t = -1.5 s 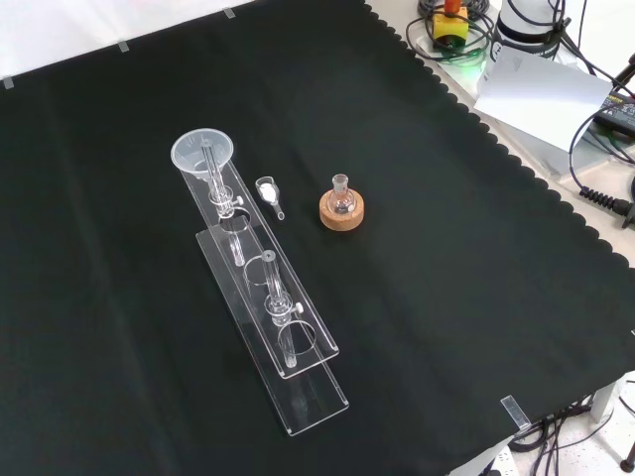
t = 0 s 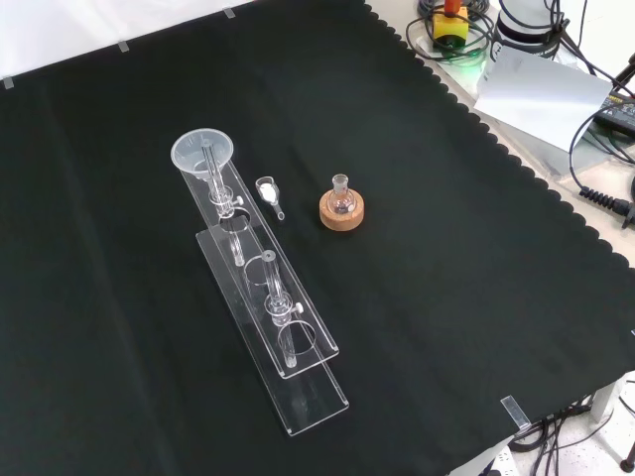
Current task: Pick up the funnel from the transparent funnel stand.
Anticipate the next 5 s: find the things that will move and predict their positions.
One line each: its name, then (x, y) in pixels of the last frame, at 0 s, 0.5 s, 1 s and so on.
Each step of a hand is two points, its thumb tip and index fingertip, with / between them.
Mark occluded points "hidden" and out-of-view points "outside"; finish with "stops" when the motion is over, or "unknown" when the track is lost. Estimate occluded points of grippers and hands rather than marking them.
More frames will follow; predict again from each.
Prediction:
white robot hand: outside outside (259, 32)/(175, 19) (250, 80)/(164, 66) (248, 114)/(159, 105) (249, 135)/(155, 133) (250, 144)/(155, 146) (251, 154)/(155, 160) (251, 158)/(156, 169) (251, 160)/(157, 175) (250, 159)/(160, 175)

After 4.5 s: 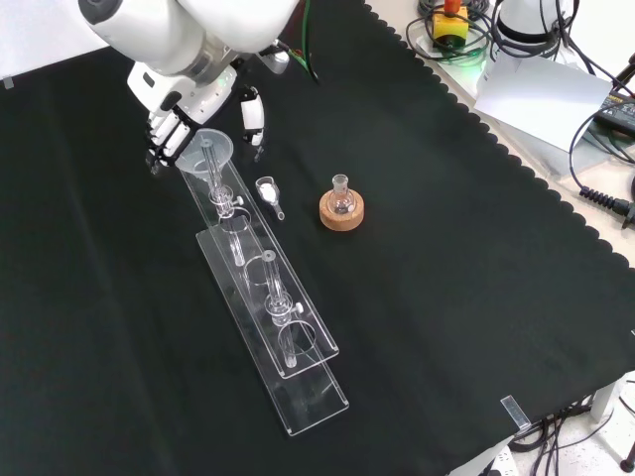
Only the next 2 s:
translucent plastic funnel: (202, 158) (204, 157) (207, 155) (207, 135) (205, 106)
white robot hand: (251, 160)/(157, 175) (250, 159)/(160, 175) (250, 159)/(164, 174) (249, 143)/(163, 151) (245, 116)/(156, 117)

